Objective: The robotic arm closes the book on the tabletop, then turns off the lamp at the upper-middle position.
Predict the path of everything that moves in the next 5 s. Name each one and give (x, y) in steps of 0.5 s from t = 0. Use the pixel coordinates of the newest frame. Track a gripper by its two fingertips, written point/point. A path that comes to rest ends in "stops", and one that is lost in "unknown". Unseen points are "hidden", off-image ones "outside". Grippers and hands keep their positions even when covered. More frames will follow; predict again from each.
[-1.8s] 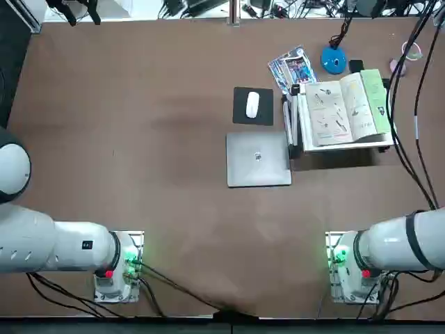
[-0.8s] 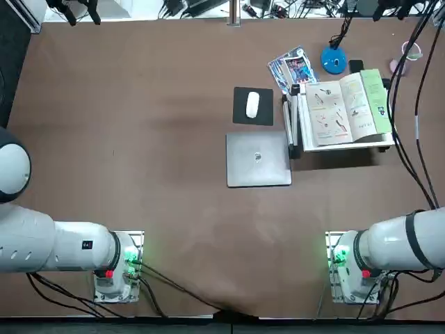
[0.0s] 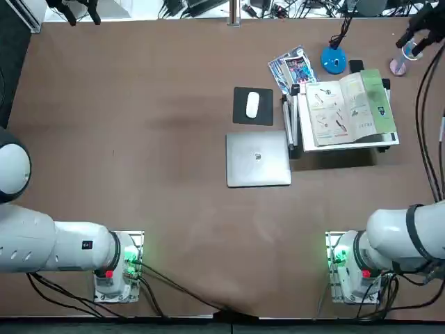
right gripper: (398, 47)/(414, 55) (399, 68)/(410, 79) (396, 76)/(402, 88) (391, 81)/(397, 92) (386, 86)/(392, 95) (382, 87)/(388, 96) (377, 87)/(381, 93) (373, 87)/(376, 89) (375, 80)/(378, 83) (378, 72)/(381, 77) (371, 74)/(374, 78)

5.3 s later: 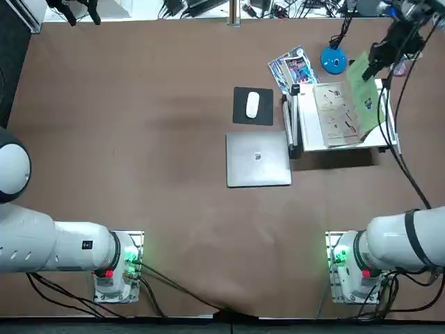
green illustrated paperback book: (349, 104) (340, 107) (339, 111) (339, 113) (337, 113) stops
right gripper: (363, 77)/(366, 81) (348, 84)/(351, 87) (337, 89)/(340, 93) (332, 91)/(335, 94) (330, 91)/(333, 94) (327, 92)/(331, 95) (322, 97)/(326, 99) (319, 101)/(322, 103) (317, 104)/(322, 106) (312, 99)/(321, 105) (308, 83)/(319, 91)

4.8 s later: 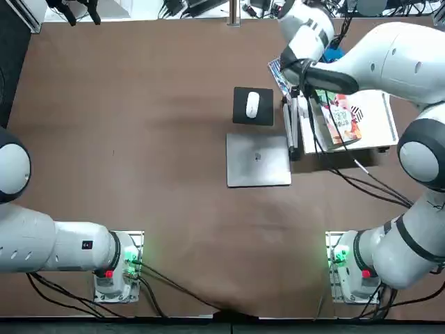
right gripper: (308, 95)/(319, 103) (307, 70)/(319, 80) (315, 58)/(327, 67) (321, 50)/(333, 58) (323, 50)/(334, 56) (327, 55)/(334, 59) (330, 59)/(334, 61) (332, 61)/(335, 63) stops

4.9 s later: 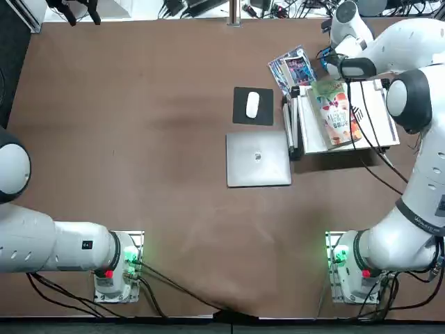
right gripper: (334, 63)/(338, 64) (334, 63)/(337, 64) (334, 63)/(337, 64) (334, 63)/(337, 64) (334, 63)/(337, 65) (333, 64)/(337, 65) (333, 65)/(337, 66) (332, 63)/(335, 64) (330, 55)/(334, 57) (331, 47)/(334, 49) (332, 42)/(336, 43)

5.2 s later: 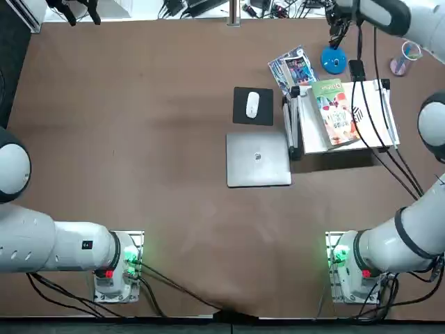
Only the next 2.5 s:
right gripper: (334, 39)/(337, 40) (341, 35)/(346, 36) (353, 33)/(359, 33) (363, 33)/(370, 32) (369, 31)/(383, 29) (374, 27)/(396, 23)

